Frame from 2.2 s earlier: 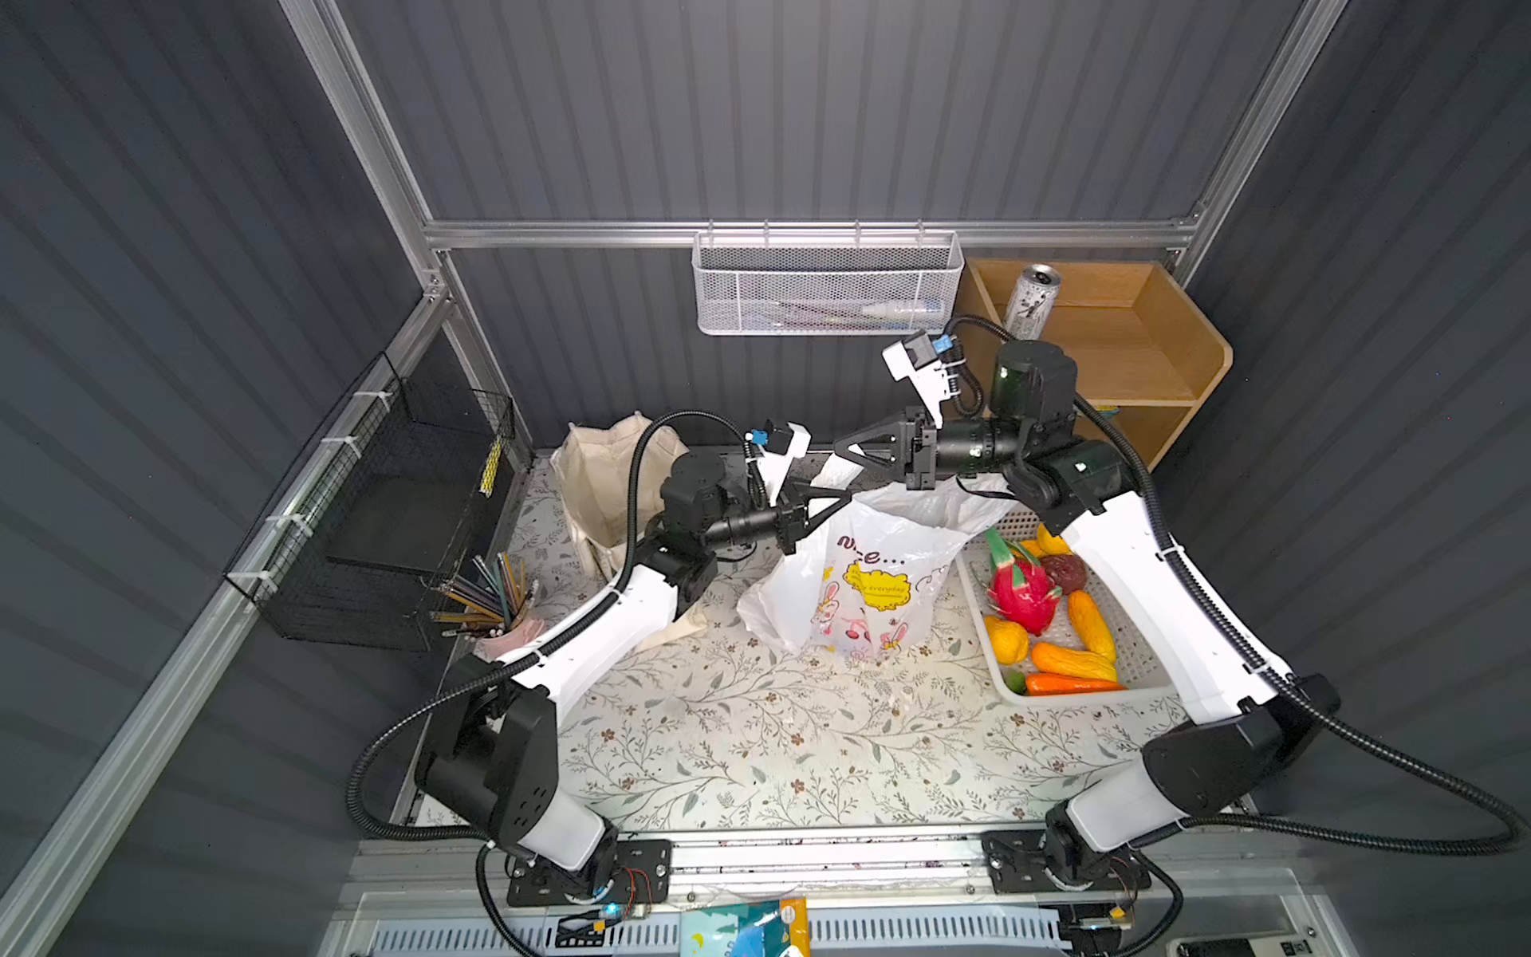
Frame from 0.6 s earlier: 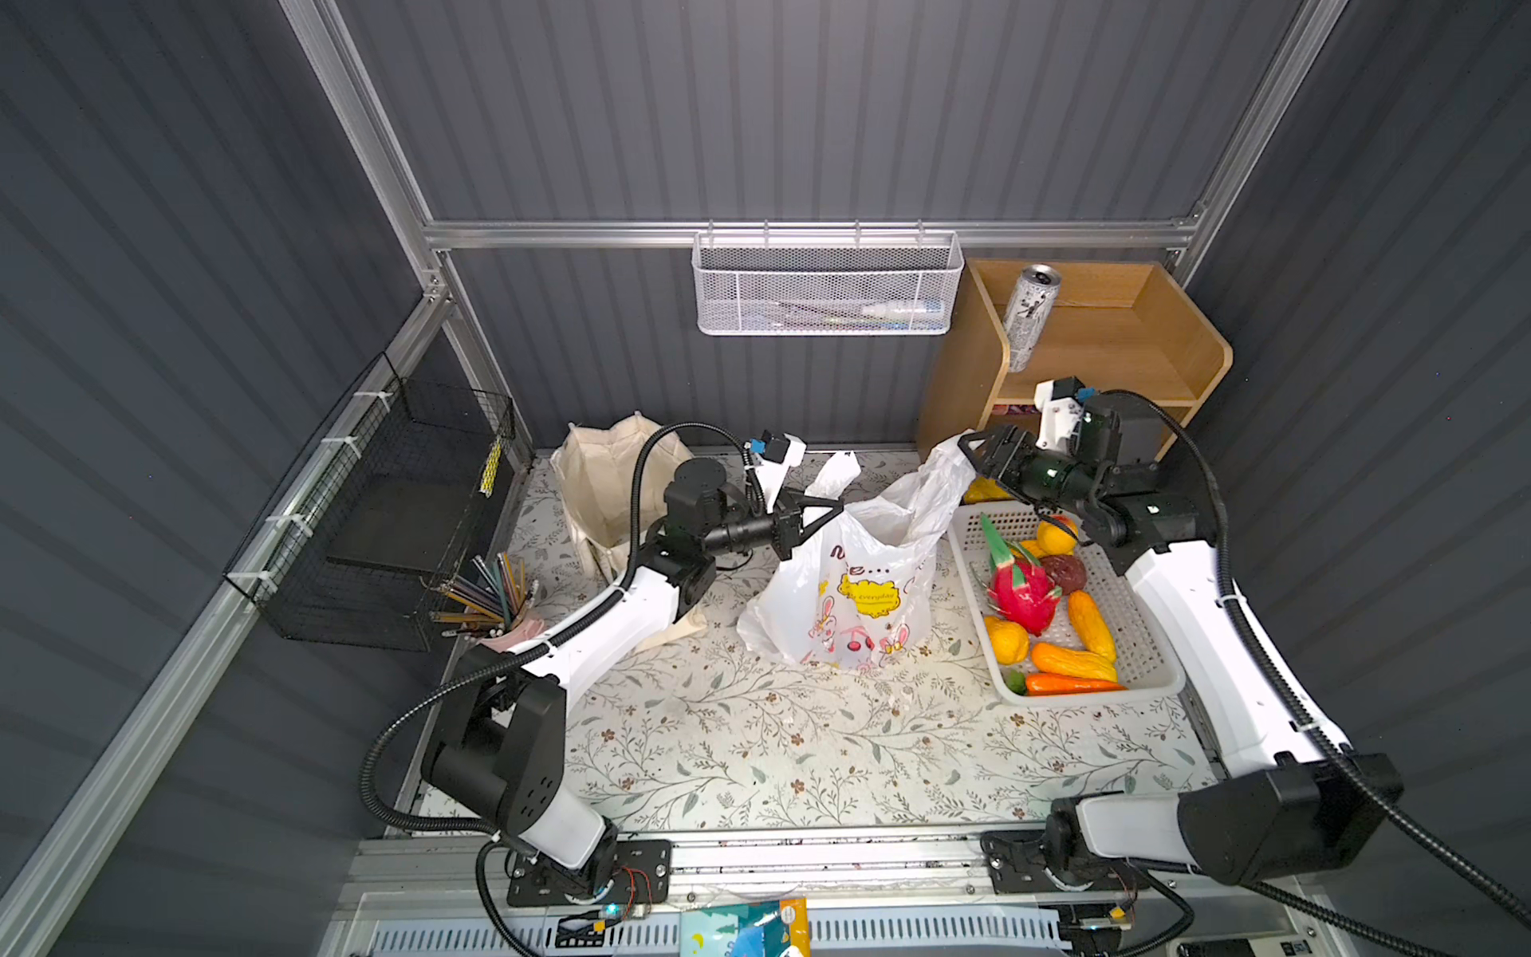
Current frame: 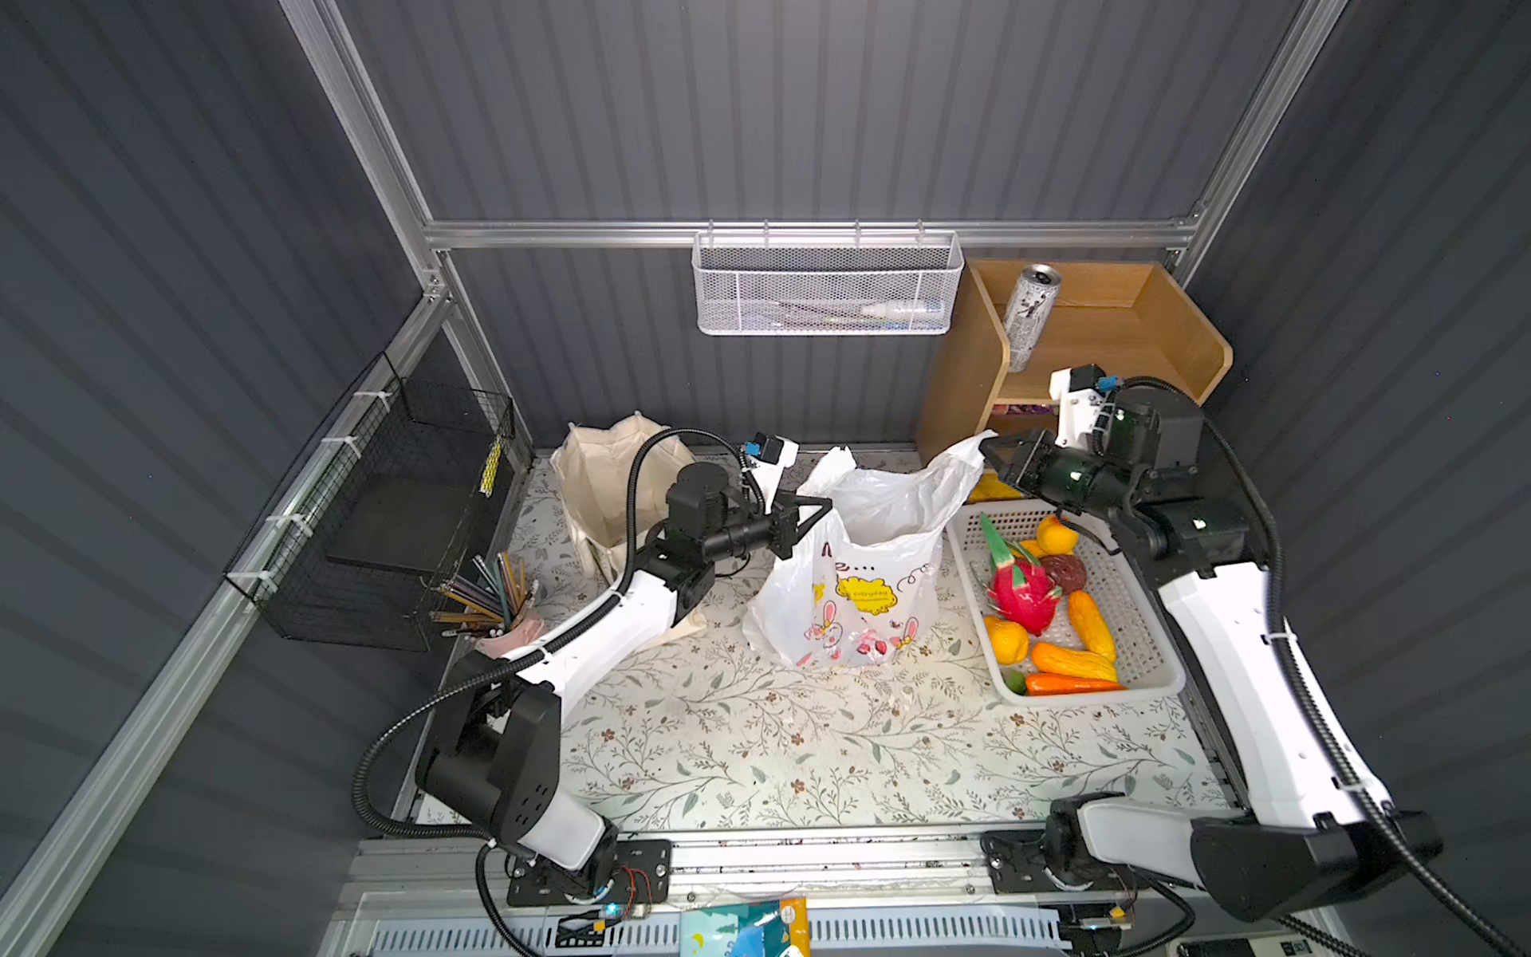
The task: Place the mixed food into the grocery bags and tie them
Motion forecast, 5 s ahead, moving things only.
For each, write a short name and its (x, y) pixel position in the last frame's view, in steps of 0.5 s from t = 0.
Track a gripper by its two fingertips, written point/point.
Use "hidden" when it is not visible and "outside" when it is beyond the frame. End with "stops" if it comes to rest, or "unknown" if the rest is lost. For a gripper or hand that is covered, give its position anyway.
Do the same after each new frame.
robot's left gripper: (827, 502)/(828, 503) (798, 474)/(799, 474) (838, 476)/(839, 477) (865, 508)/(866, 509) (857, 512)/(867, 527) (862, 514)/(872, 530) (862, 511)/(873, 527) stops
robot's right gripper: (980, 443)/(981, 444) (949, 470)/(950, 470) (901, 469)/(901, 469) (852, 497)/(852, 496) (844, 496)/(844, 495) (827, 497)/(828, 496) (823, 499)/(824, 499) (822, 494)/(824, 492) (867, 479)/(893, 467) (856, 456)/(879, 457) (846, 443)/(847, 444)

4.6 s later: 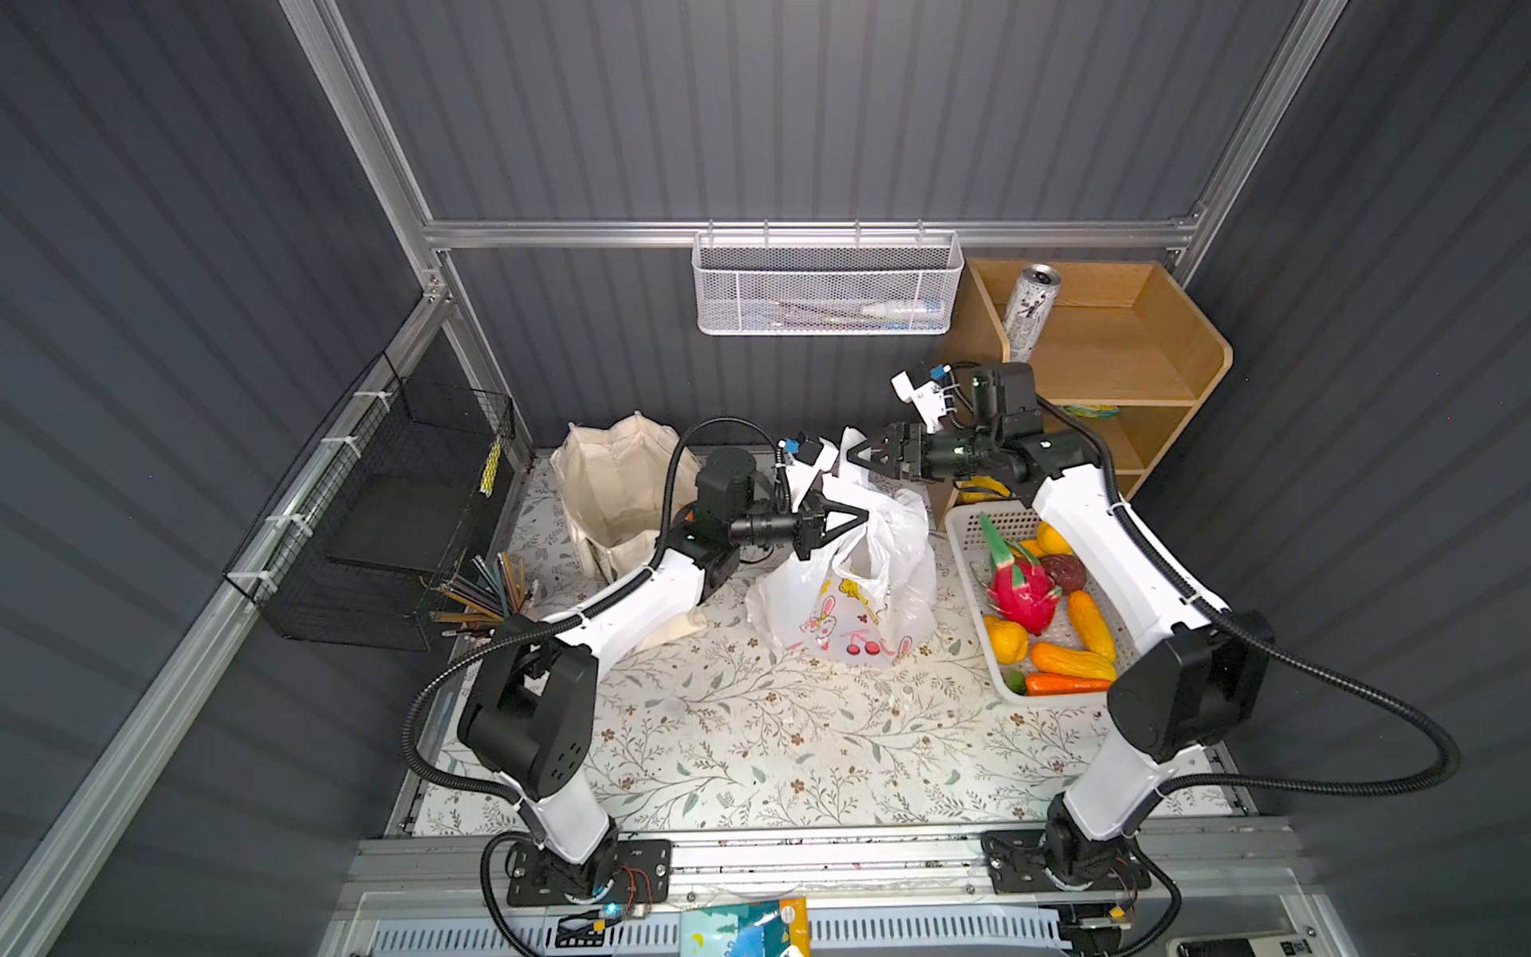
robot's right gripper: (848, 456)/(868, 459) (848, 443)/(848, 443) (862, 503)/(862, 503) (859, 521)/(859, 521) (859, 529)/(859, 529) (859, 535)/(859, 535) (857, 535)/(857, 535) (858, 546)/(858, 546) (857, 546)/(858, 546) (868, 546)/(884, 549) (867, 518)/(879, 532)

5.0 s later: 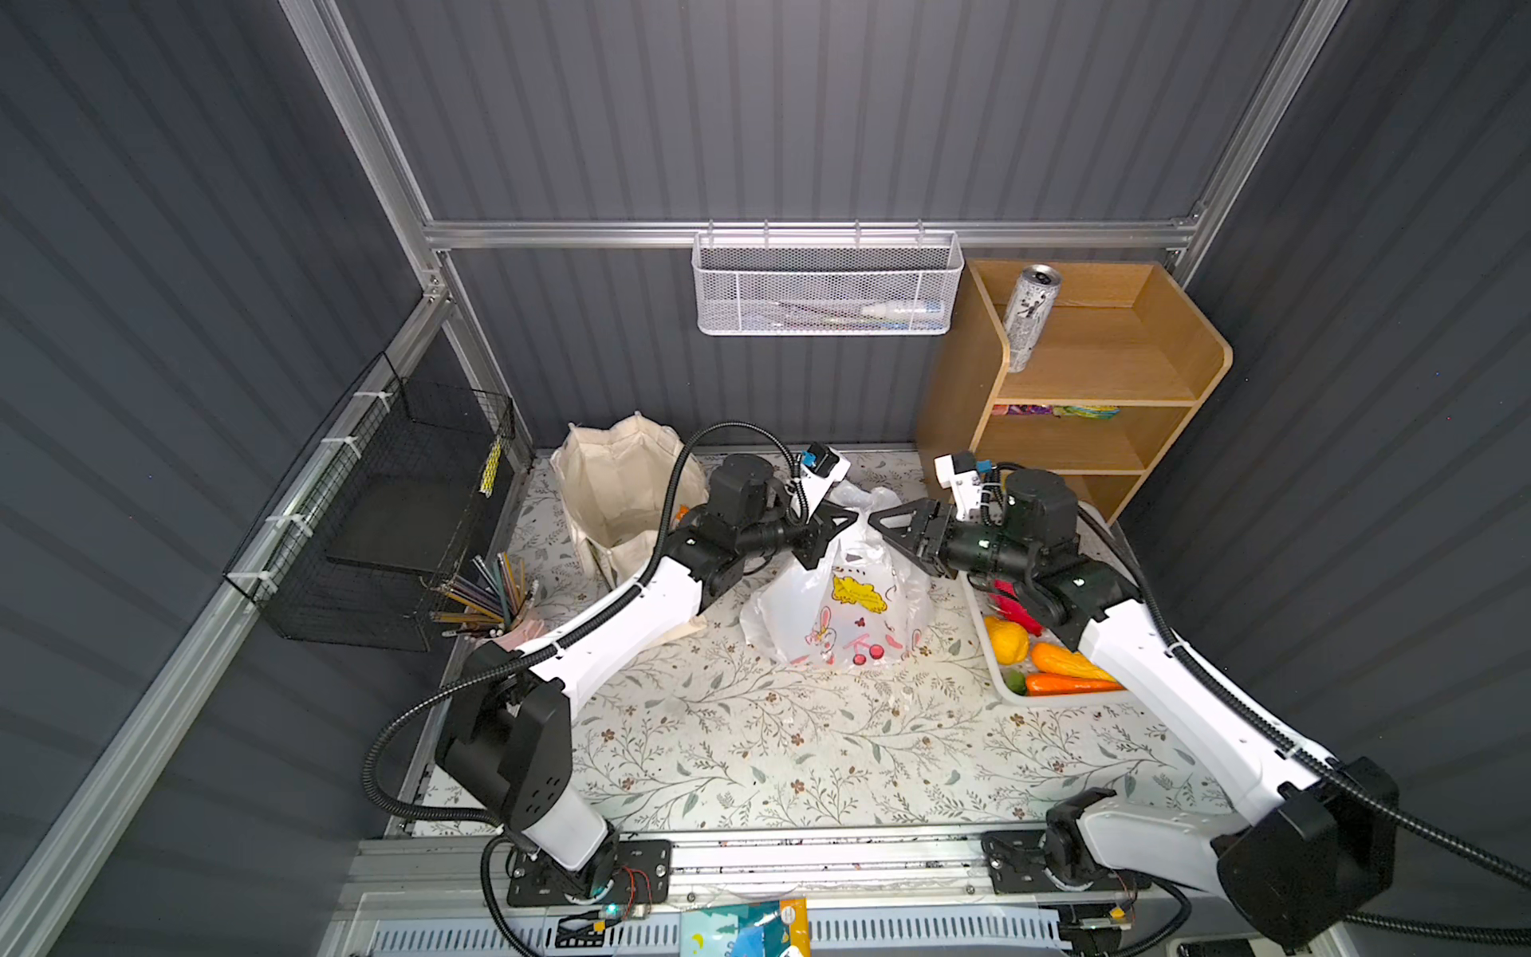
robot's right gripper: (870, 518)/(882, 531) (841, 521)/(852, 545) (831, 509)/(843, 535) (834, 485)/(847, 514) (850, 457)/(865, 495) (820, 483)/(842, 522) (806, 470)/(826, 506) (818, 471)/(831, 500) (839, 488)/(855, 524) (833, 504)/(850, 541) (814, 488)/(829, 519)

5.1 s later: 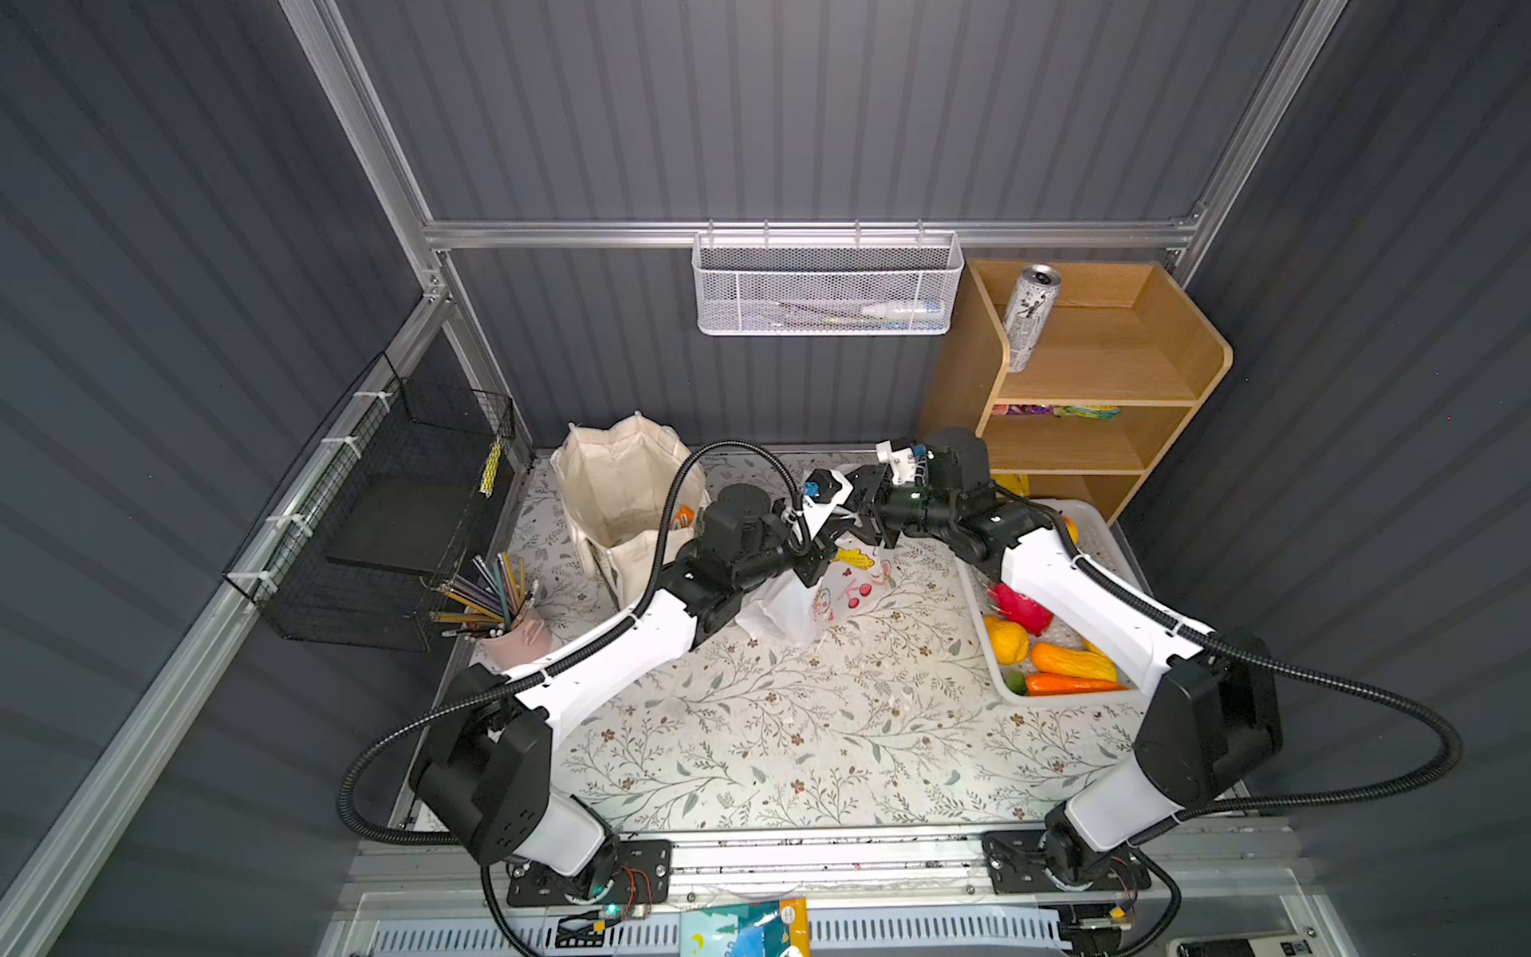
white printed plastic bag: (816, 567) (823, 557) (826, 563) (830, 565) (851, 580) stops
robot's left gripper: (854, 523)/(855, 524) (840, 538)/(856, 557) (795, 508)/(825, 528) (829, 516)/(837, 521) (869, 551)/(870, 551) (810, 522)/(828, 531) (831, 512)/(846, 524) (850, 513)/(862, 524) stops
robot's right gripper: (817, 490)/(826, 508) (842, 506)/(842, 506) (857, 515)/(857, 515) (858, 524)/(858, 524) (861, 518)/(861, 518) (869, 516)/(869, 516) (870, 519)/(869, 521) (871, 519)/(869, 521) (873, 518)/(871, 521) (894, 541)/(892, 545) (886, 569)/(885, 576)

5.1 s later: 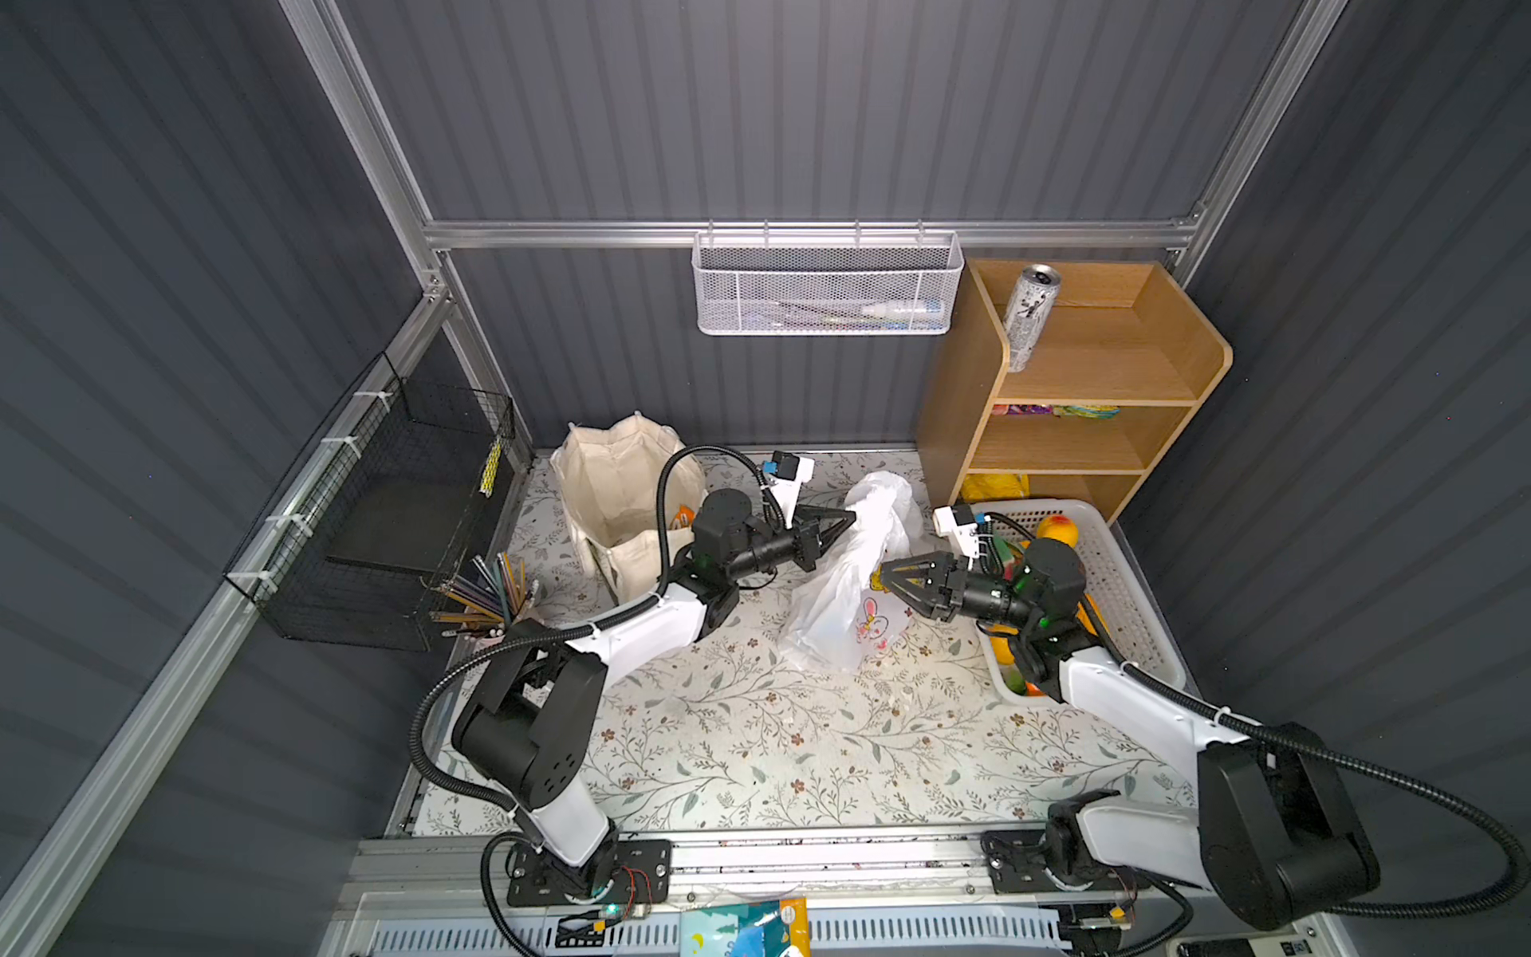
white printed plastic bag: (852, 579) (850, 579) (852, 573) (841, 564) (827, 559) (830, 568) (830, 571) (828, 581) (835, 539) (841, 439) (696, 368)
robot's left gripper: (855, 516)/(856, 517) (856, 517)/(857, 517) (809, 486)/(810, 486) (757, 484)/(757, 484) (748, 485)/(772, 486) (810, 441)/(857, 477) (798, 472)/(842, 513) (807, 504)/(845, 539) (830, 537)/(830, 538) (819, 374)/(821, 374) (660, 293)/(662, 294)
robot's right gripper: (883, 571)/(881, 579) (861, 575)/(861, 579) (908, 564)/(908, 564) (974, 559)/(974, 559) (980, 562)/(980, 565) (942, 535)/(952, 554) (937, 546)/(951, 567) (937, 545)/(951, 565) (938, 542)/(951, 564) (929, 532)/(941, 553) (908, 527)/(921, 547)

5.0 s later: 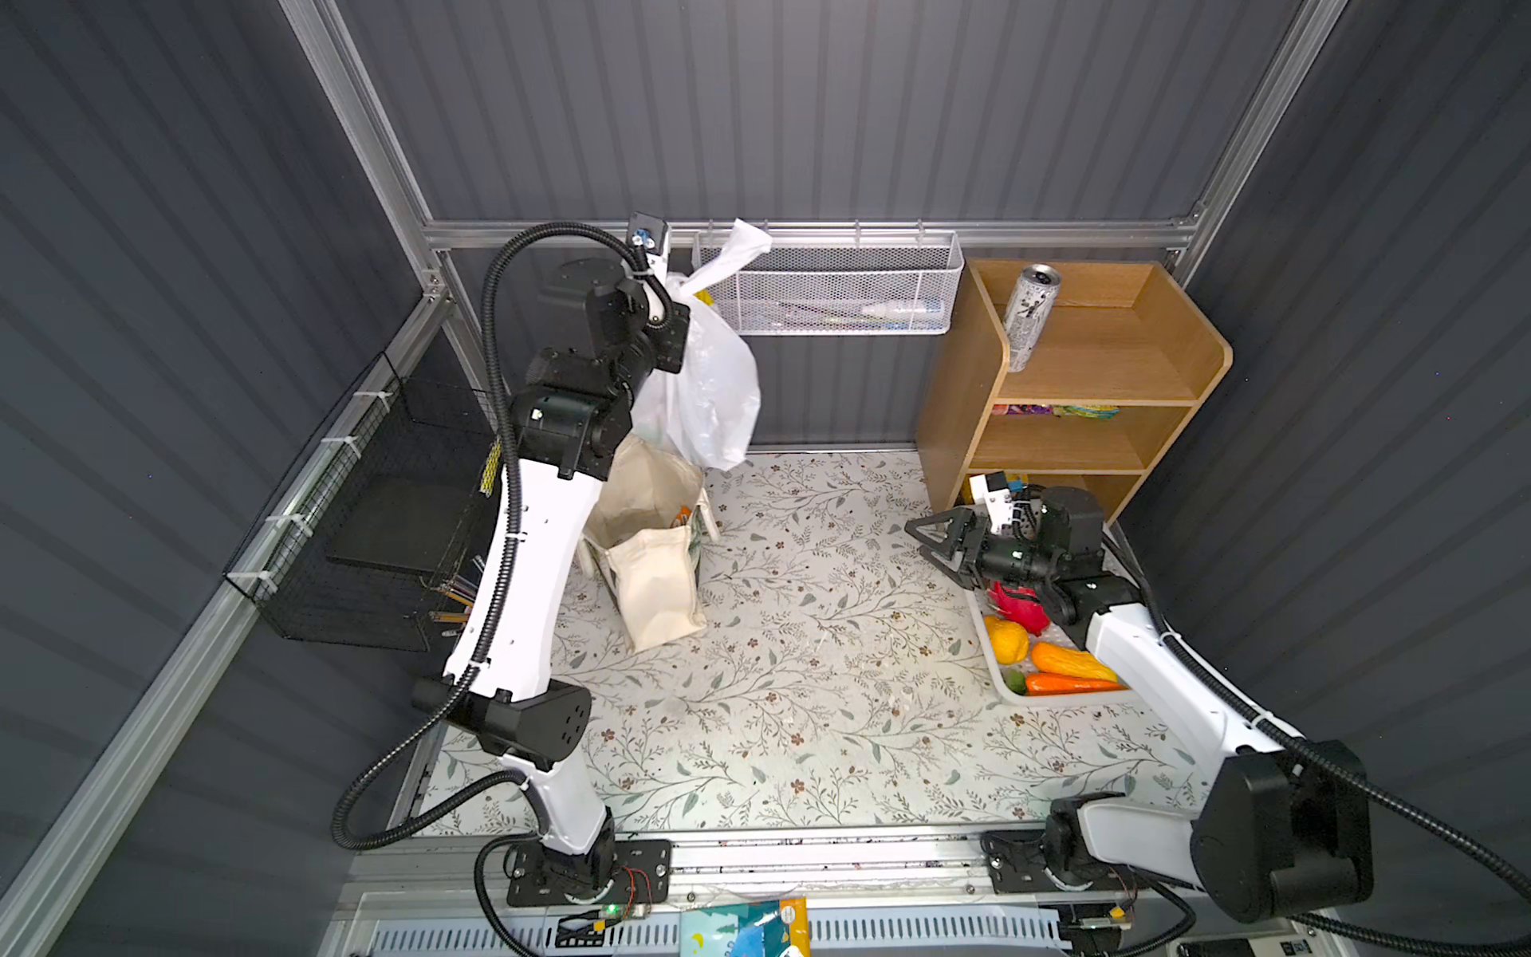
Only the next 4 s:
white printed plastic bag: (696, 368) (672, 421) (646, 431) (644, 477) (629, 490) stops
robot's left gripper: (660, 293)/(662, 294) (633, 349)/(635, 350) (606, 358)/(607, 358) (632, 423)/(633, 423) (648, 515)/(649, 516) (625, 447)/(686, 469) (609, 486)/(679, 498) (585, 570)/(653, 569) (603, 601)/(661, 602)
robot's right gripper: (908, 527)/(921, 547) (906, 530)/(920, 550) (906, 531)/(920, 551) (905, 536)/(920, 556) (907, 537)/(922, 557) (910, 524)/(930, 546) (960, 501)/(995, 523) (1007, 549)/(1063, 569) (998, 565)/(1056, 574)

